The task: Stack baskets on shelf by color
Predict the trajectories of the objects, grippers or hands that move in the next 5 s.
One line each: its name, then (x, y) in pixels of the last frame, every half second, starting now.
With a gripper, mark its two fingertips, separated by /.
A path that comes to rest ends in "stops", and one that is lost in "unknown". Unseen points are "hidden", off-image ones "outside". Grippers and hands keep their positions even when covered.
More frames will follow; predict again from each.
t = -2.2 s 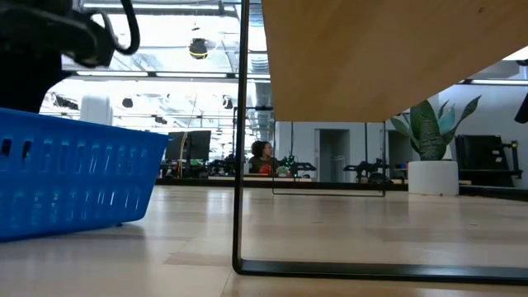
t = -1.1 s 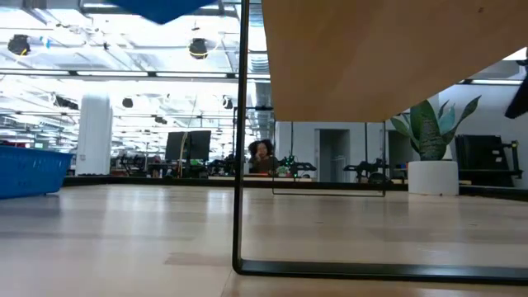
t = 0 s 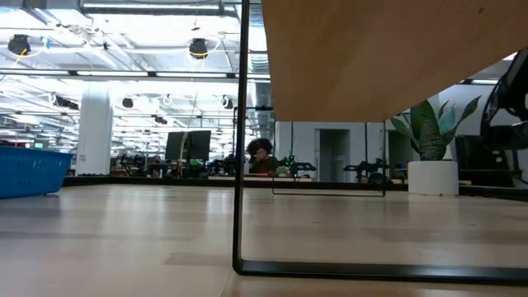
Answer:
robot's left gripper: outside outside outside outside outside (70, 23)/(91, 11) outside outside/(6, 90) (3, 118)/(35, 121) (37, 142)/(64, 148) (21, 167)/(37, 172)

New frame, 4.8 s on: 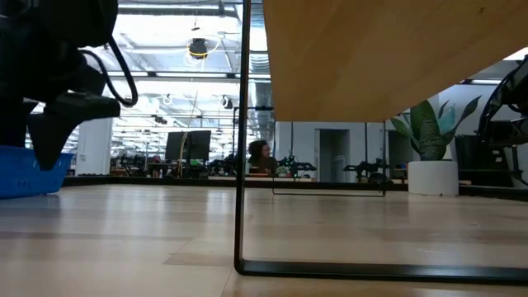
blue plastic basket: (26, 172) (38, 169) (109, 82) (169, 7) hidden hidden hidden hidden hidden hidden hidden
robot's left gripper: (20, 158)/(48, 166) (35, 167)/(35, 167) (132, 79)/(132, 79) outside outside outside outside outside outside outside outside

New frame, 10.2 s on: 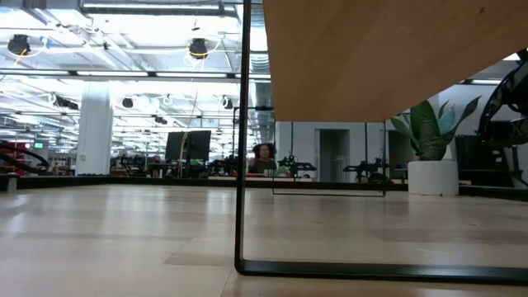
robot's right gripper: outside outside outside outside outside outside outside outside outside (463, 32)/(455, 37) (434, 51)/(429, 55)

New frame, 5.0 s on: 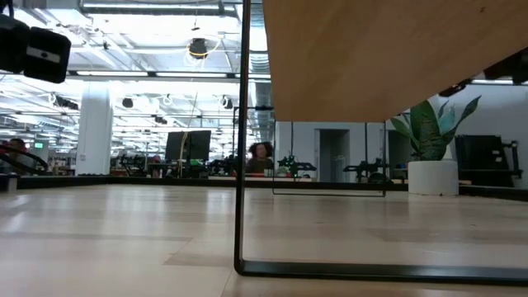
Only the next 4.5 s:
robot's left gripper: outside outside (41, 52)/outside (8, 42)/outside (58, 66)/(18, 47) stops
robot's right gripper: (434, 51)/(429, 55) (427, 75)/(423, 78) (424, 95)/(421, 97) stops

